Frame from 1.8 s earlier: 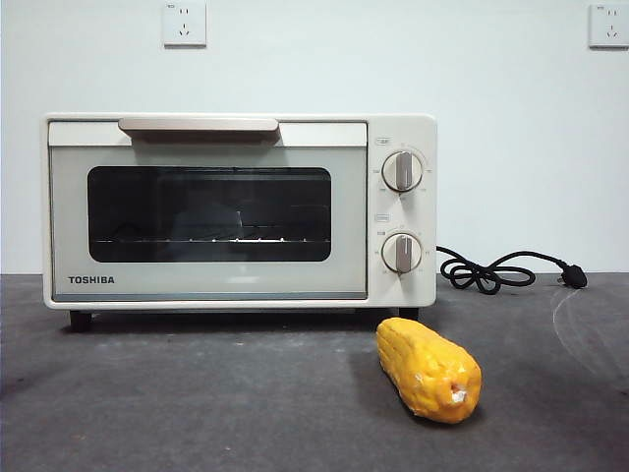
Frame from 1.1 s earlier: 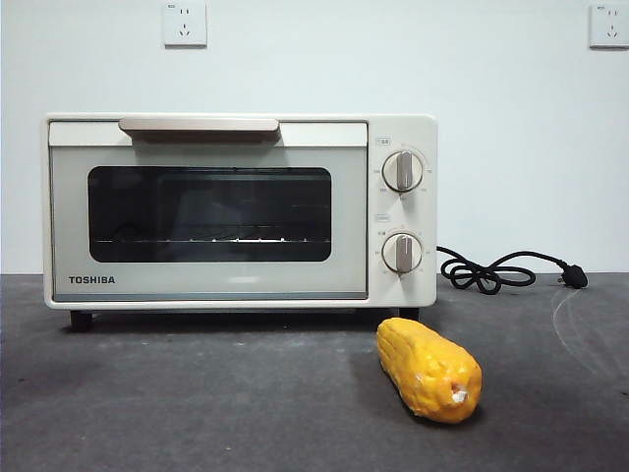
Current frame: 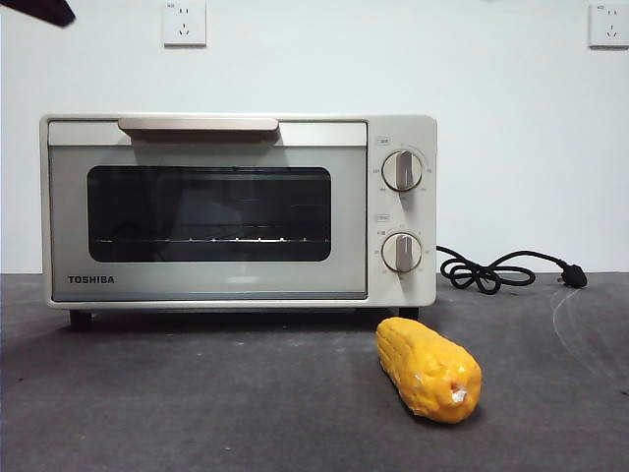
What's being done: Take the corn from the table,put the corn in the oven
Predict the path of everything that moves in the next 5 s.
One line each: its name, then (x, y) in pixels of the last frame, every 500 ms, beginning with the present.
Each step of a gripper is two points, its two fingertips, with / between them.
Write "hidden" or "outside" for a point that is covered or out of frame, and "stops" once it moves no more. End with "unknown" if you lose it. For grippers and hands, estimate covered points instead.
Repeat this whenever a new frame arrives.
yellow corn cob: (429, 370) (429, 370) (429, 370) (431, 369) (410, 244) (421, 60) (451, 27) (457, 32) (458, 33) hidden (108, 96)
oven door with glass window: (208, 210) (208, 210) (208, 210) (208, 210) (208, 210) (208, 210) (207, 210) (200, 215) (197, 290) (198, 322) (200, 321)
left gripper: (67, 24)/(72, 19) (105, 43)/(111, 37) (113, 49)/(120, 43) (105, 57)/(112, 51) outside (190, 99)/(195, 94) (188, 111)/(194, 107) (169, 140)/(176, 137) (119, 171)/(128, 168) outside outside
right gripper: outside (360, 178)/(461, 219) (352, 305)/(460, 322) (376, 341)/(440, 345) (375, 221)/(410, 220) (387, 39)/(422, 39) (416, 4)/(447, 4) (423, 8)/(454, 7) (423, 9)/(454, 8) outside (85, 69)/(108, 55)

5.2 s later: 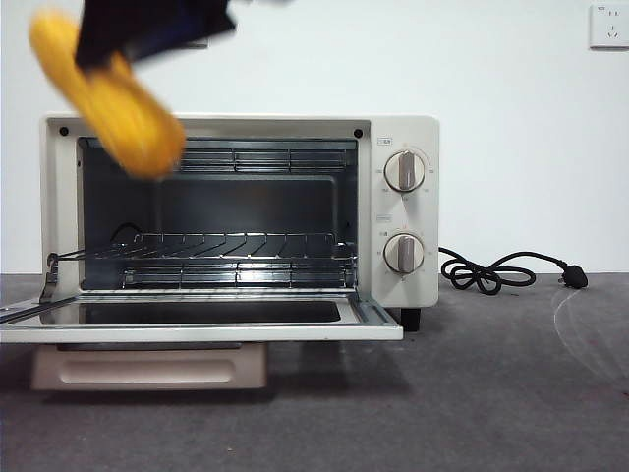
yellow corn cob: (108, 96) (166, 169) (219, 191) (236, 209) (230, 212) (220, 224) stops
right gripper: (85, 69)/(108, 55) (145, 166)/(166, 149) (202, 197)/(222, 175) (221, 217)/(239, 193) (210, 234)/(211, 193) (187, 248)/(186, 201) (139, 266)/(127, 210) (269, 65)/(261, 39) (382, 19)/(387, 0) (448, 22)/(458, 0) (452, 25)/(462, 0)

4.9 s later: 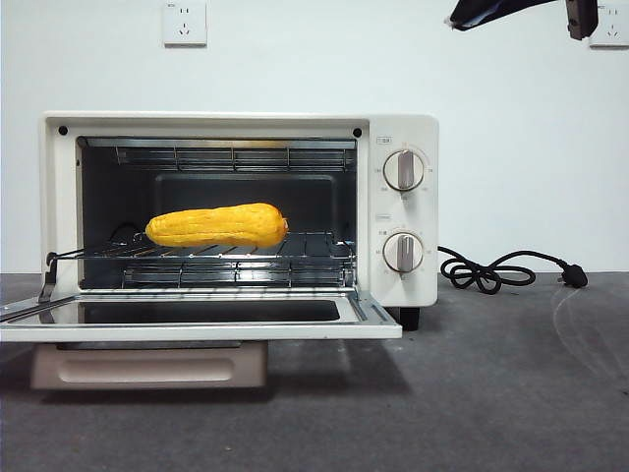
yellow corn cob: (218, 227) (218, 227) (219, 227) (223, 224) (232, 221) (237, 219) stops
oven door with glass window: (200, 321) (200, 321) (200, 319) (204, 301) (208, 243) (210, 210) stops
left gripper: outside outside outside outside outside (51, 158)/(54, 153) (51, 115)/(54, 110) outside outside outside outside
right gripper: (453, 26)/(462, 0) (450, 22)/(460, 0) (450, 22)/(460, 0) (449, 22)/(459, 0) (448, 22)/(458, 0) (447, 22)/(457, 0) (445, 22)/(454, 0) (430, 18)/(440, 0) (423, 17)/(433, 0) (452, 57)/(463, 55) (466, 73)/(477, 77)

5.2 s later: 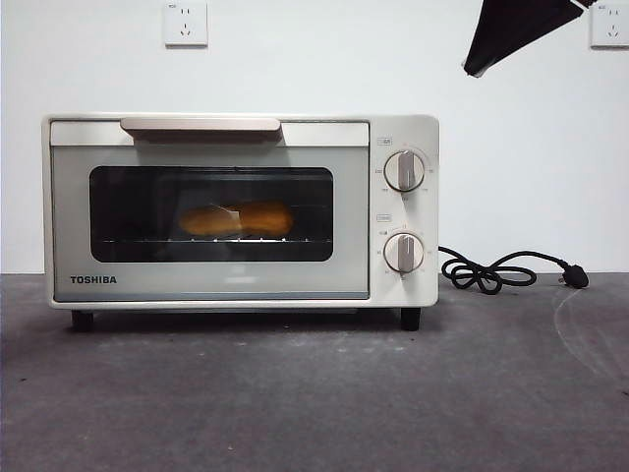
right gripper: (467, 72)/(478, 76) (464, 69)/(475, 73) (464, 69)/(475, 73) (464, 69)/(475, 73) (464, 69)/(475, 73) (464, 69)/(475, 73) (464, 69)/(475, 73) (483, 66)/(494, 69) (585, 40)/(595, 43) outside outside

